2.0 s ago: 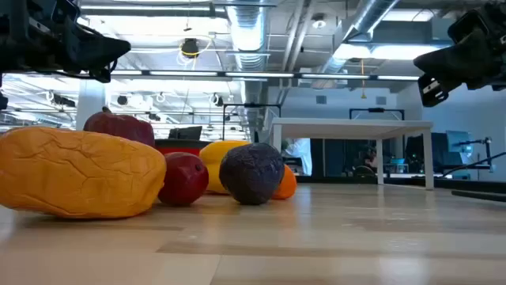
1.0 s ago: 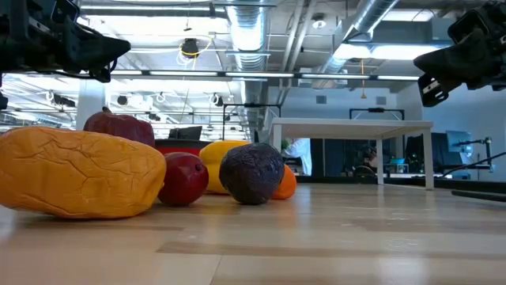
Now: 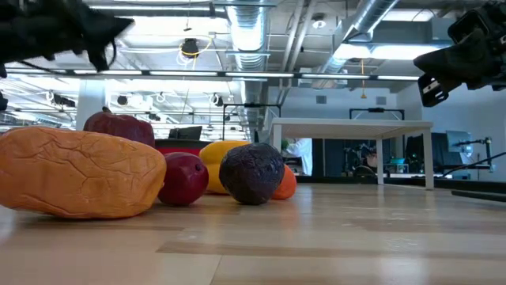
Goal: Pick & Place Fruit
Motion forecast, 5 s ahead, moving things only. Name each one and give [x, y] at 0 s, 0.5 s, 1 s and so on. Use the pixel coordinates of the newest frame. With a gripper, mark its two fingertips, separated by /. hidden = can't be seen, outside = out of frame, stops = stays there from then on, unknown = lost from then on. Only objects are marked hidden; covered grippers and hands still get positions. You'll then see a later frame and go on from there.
red bowl with dark rim: [172, 160] [172, 160] [172, 160] [172, 160] [174, 159] [199, 134] [252, 84] [272, 81] [284, 92] [289, 103] [290, 105]
robot's left gripper: [139, 28]/[139, 27] [198, 100]/[199, 99] [182, 126]/[193, 123] [180, 152]/[189, 150] [185, 154]/[190, 153] [197, 124]/[198, 124] [234, 60]/[234, 60] [268, 85]/[269, 84] [268, 91]/[268, 89] [269, 96]/[270, 94] [273, 102]/[276, 99]

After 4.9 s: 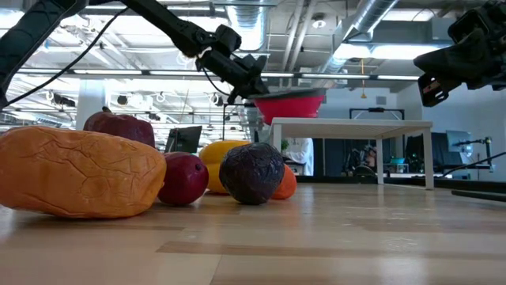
robot's left gripper: [271, 99]/[273, 97] [276, 98]/[282, 92] [268, 63]/[273, 57] [222, 49]/[222, 43] [188, 113]/[182, 105] [185, 145]/[179, 145] [182, 170]/[177, 177] [202, 139]/[202, 138] [268, 48]/[276, 37] [290, 86]/[302, 81] [286, 92]/[299, 89]

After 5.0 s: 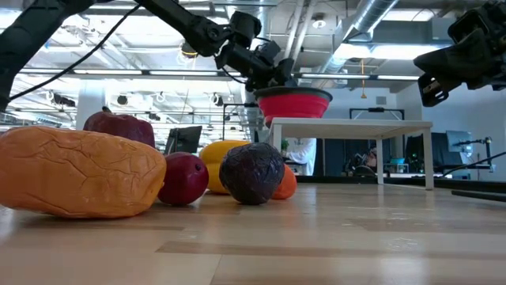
yellow bell pepper: [227, 167] [227, 167] [227, 167] [224, 167] [218, 167] [213, 167] [240, 92] [285, 32] [283, 80] hidden hidden
robot's left gripper: [286, 92]/[299, 89] [285, 92]/[300, 89] [282, 47]/[289, 45] [251, 85]/[245, 74] [245, 150]/[240, 145] [236, 164]/[237, 165] [263, 85]/[263, 73] [288, 23]/[298, 14] [284, 73]/[296, 69] [284, 78]/[297, 74] [281, 80]/[296, 76]

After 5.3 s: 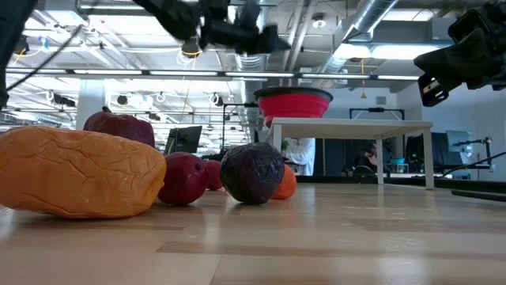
small red apple: [212, 175] [212, 175] [212, 175] [228, 161] [244, 146] [285, 50] [284, 31] [276, 56] [274, 50] [274, 51] [319, 69]
robot's left gripper: [279, 47]/[292, 45] [246, 60]/[246, 57] [223, 145]/[222, 145] [218, 173]/[214, 177] [249, 146]/[249, 141] [292, 33]/[290, 16] [288, 44]/[288, 25] [280, 65]/[278, 45] [280, 58]/[276, 36] [280, 60]/[276, 38] [281, 58]/[275, 27]
robot's right gripper: [416, 62]/[416, 62] [416, 62]/[416, 62] [416, 62]/[416, 62] [416, 62]/[416, 62] [416, 62]/[416, 62] [416, 47]/[416, 48] [391, 29]/[390, 30] [303, 41]/[293, 43] [269, 59]/[264, 43] [271, 53]/[269, 46] [324, 94]/[316, 90]

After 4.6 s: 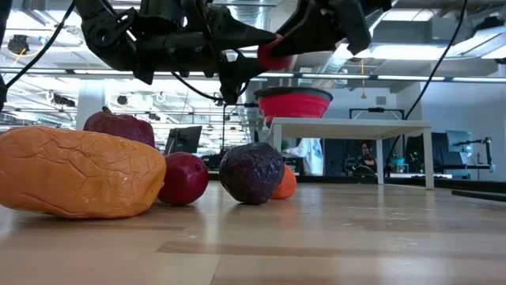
small red apple: [275, 52] [330, 74] [315, 48] hidden hidden hidden hidden hidden hidden hidden hidden
small orange: [278, 181] [278, 181] [278, 181] [278, 181] [278, 181] [278, 181] [278, 181] [278, 181] [281, 173] [297, 131] [312, 89]
dark avocado: [251, 173] [251, 173] [251, 173] [251, 173] [251, 173] [251, 173] [251, 173] [251, 173] [248, 173] [244, 173] [240, 173]
robot's left gripper: [280, 60]/[276, 38] [282, 56]/[275, 25] [284, 54]/[279, 24] [283, 57]/[279, 27] [283, 58]/[279, 28] [283, 57]/[279, 27] [284, 55]/[279, 25] [279, 80]/[278, 55] stops
robot's right gripper: [272, 54]/[271, 49] [324, 69]/[317, 69] [307, 47]/[313, 50] [304, 99]/[311, 102] [301, 100]/[310, 103] [302, 45]/[307, 51] [317, 26]/[314, 34] [313, 117]/[302, 124] [280, 181]/[263, 170] [275, 183]/[268, 179] [313, 106]/[306, 110]

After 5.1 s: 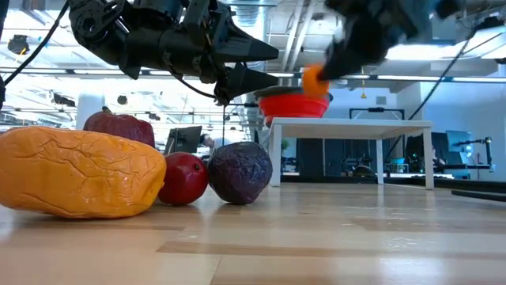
dark avocado: [240, 173] [240, 173] [240, 173] [240, 173] [240, 173] [240, 173] [241, 173] [250, 152] [271, 95] [292, 38] [293, 78]
robot's left gripper: [279, 81]/[279, 55] [279, 81]/[280, 56] [279, 81]/[280, 57] [279, 81]/[280, 56] [279, 79]/[279, 53] [278, 79]/[278, 53] [252, 73]/[255, 49] [230, 87]/[235, 66] [229, 87]/[233, 66] [231, 81]/[237, 65] [233, 82]/[242, 69]
robot's right gripper: [316, 76]/[311, 81] [314, 51]/[320, 54] [304, 91]/[311, 93] [306, 92]/[317, 94] [306, 58]/[312, 62] [307, 85]/[304, 92] [253, 124]/[244, 136] [238, 149]/[218, 165] [277, 167]/[260, 178] [287, 19]/[284, 29] [283, 74]/[293, 81]

